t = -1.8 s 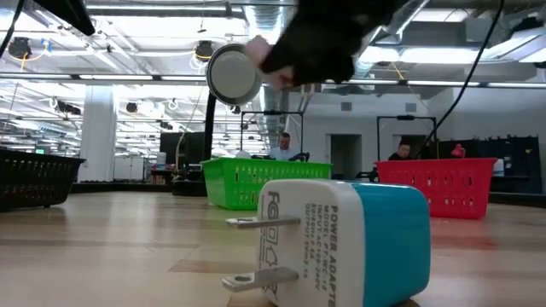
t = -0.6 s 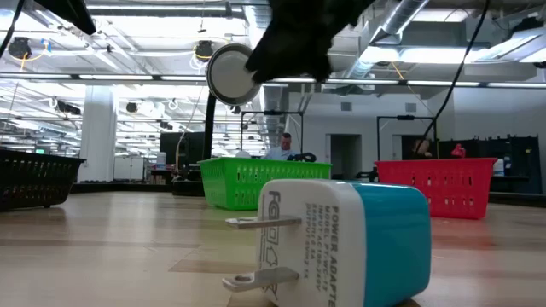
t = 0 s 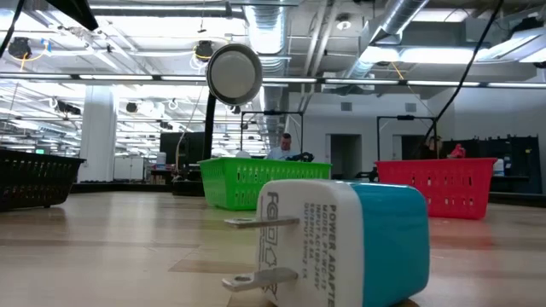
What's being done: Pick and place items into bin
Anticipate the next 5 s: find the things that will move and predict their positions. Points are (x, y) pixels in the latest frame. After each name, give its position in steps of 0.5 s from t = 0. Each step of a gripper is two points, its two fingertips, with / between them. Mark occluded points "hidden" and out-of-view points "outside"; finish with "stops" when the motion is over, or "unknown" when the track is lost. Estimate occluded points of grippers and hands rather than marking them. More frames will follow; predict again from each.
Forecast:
blue and white power adapter: (340, 245) (340, 245) (340, 245) (342, 245) (290, 171) (223, 84) (244, 139) (247, 172) hidden hidden hidden
robot's left gripper: (96, 29)/(79, 16) (96, 29)/(79, 15) (96, 28)/(79, 14) (96, 27)/(79, 13) (96, 27)/(80, 13) (96, 27)/(80, 13) (97, 27)/(79, 12) (97, 27)/(80, 13) (97, 26)/(80, 12) (103, 10)/outside (110, 6)/outside
robot's right gripper: outside (427, 63)/(324, 109) (455, 257)/(317, 239) (395, 229)/(293, 222) (350, 210)/(294, 214) (210, 44)/(211, 59) (240, 165)/(244, 164) (238, 165)/(245, 165) (307, 66)/(303, 88) outside outside

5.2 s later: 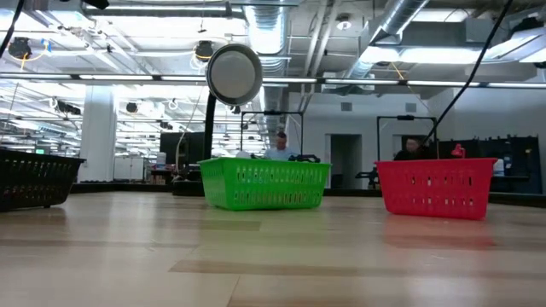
flat white and green Acer box: hidden hidden hidden hidden (379, 220) (379, 221) (378, 223) (378, 224) (389, 224) (401, 224) (391, 224)
red plastic basket: (436, 188) (436, 188) (432, 187) (422, 187) (412, 186) stops
robot's left gripper: (108, 6)/outside (108, 7)/outside (108, 6)/outside (112, 6)/outside (130, 27)/(123, 10) (241, 68)/(248, 47) (265, 144)/(282, 116) (254, 195)/(279, 168) (276, 224)/(303, 195) (286, 219)/(313, 193) (292, 214)/(318, 191)
robot's right gripper: outside outside outside outside (360, 170)/(360, 170) (439, 181)/(439, 181) (424, 214)/(424, 214) (446, 192)/(446, 192) (449, 213)/(449, 213) (469, 190)/(469, 190) (469, 218)/(469, 218)

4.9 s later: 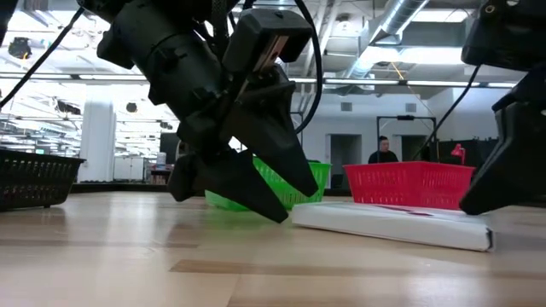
flat white and green Acer box: (395, 223) (377, 226) (384, 228) (428, 228) (449, 231) (450, 232) (441, 231) (427, 230) (425, 229) (424, 228) (418, 230)
robot's left gripper: (290, 216)/(316, 191) (294, 214)/(320, 187) (296, 211)/(324, 176) (313, 191)/(339, 146) (328, 178)/(353, 137) (305, 202)/(332, 171) (328, 222)/(355, 191) (329, 222)/(356, 189) (344, 210)/(372, 176) (351, 204)/(378, 170) (332, 216)/(359, 186)
robot's right gripper: (473, 216)/(473, 216) (465, 218)/(465, 218) (431, 219)/(431, 219) (419, 209)/(419, 209) (446, 125)/(443, 127) outside outside (530, 245)/(530, 245) (484, 249)/(484, 249) (480, 248)/(480, 248) (498, 255)/(493, 252)

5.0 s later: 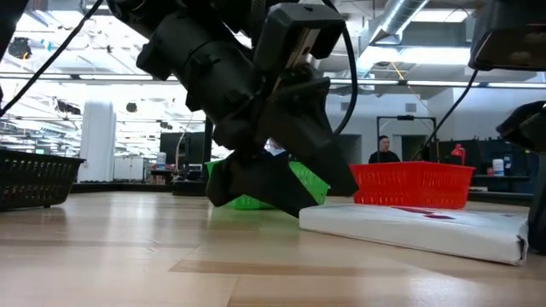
flat white and green Acer box: (418, 230) (416, 206) (416, 204) (405, 202) (402, 200) (393, 186) (343, 145) (374, 213) stops
robot's left gripper: (332, 216)/(359, 186) (327, 221)/(352, 194) (331, 217)/(357, 190) (333, 216)/(359, 189) (333, 216)/(359, 188) (331, 219)/(356, 188) (352, 203)/(378, 162) (377, 169)/(401, 121) (393, 152)/(417, 112) (330, 167)/(352, 163) (332, 157)/(333, 156)
robot's right gripper: (498, 255)/(493, 252) (516, 199)/(516, 199) (493, 193)/(493, 193) (485, 187)/(479, 185) (480, 189)/(459, 178) (440, 159)/(426, 149) (373, 83)/(367, 71) (342, 107)/(342, 101) (472, 177)/(462, 167) (449, 190)/(441, 179) (402, 167)/(400, 158)

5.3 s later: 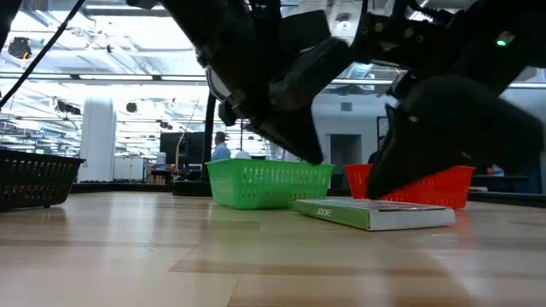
flat white and green Acer box: (374, 213) (446, 227) (443, 225) (432, 224) (442, 227) (456, 230) (471, 233) (472, 230) (466, 229) stops
robot's left gripper: (324, 162)/(324, 162) (314, 174)/(314, 174) (357, 149)/(357, 149) (332, 178)/(332, 178) (348, 188)/(348, 188) (408, 173)/(408, 173) (380, 208)/(380, 208) (352, 233)/(352, 233) (392, 186)/(392, 186) (366, 224)/(366, 224) (364, 227)/(364, 227)
robot's right gripper: (372, 194)/(371, 185) (478, 227)/(463, 217) (451, 208)/(441, 198) (436, 208)/(428, 199) (401, 202)/(395, 195) (478, 225)/(455, 216) (497, 231)/(468, 219) outside/(530, 221) (526, 204)/(503, 192) outside outside

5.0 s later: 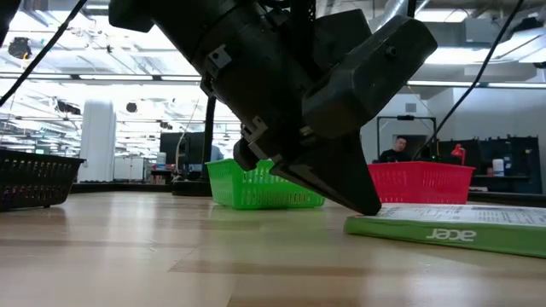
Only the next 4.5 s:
flat white and green Acer box: (466, 227) (466, 227) (466, 227) (463, 211) (461, 194) (436, 106) (424, 55) (416, 100) (405, 148) (402, 166)
robot's left gripper: (364, 227)/(364, 227) (364, 228)/(364, 228) (361, 230)/(361, 230) (359, 228)/(359, 228) (361, 222)/(361, 222) (289, 95)/(289, 95) outside outside outside outside
robot's right gripper: outside outside outside/(537, 213) (497, 224)/(461, 184) (456, 221)/(430, 187) (431, 158)/(430, 156) (460, 61)/(459, 62) (438, 100)/(438, 101) (429, 149)/(430, 151) (419, 150)/(423, 159)

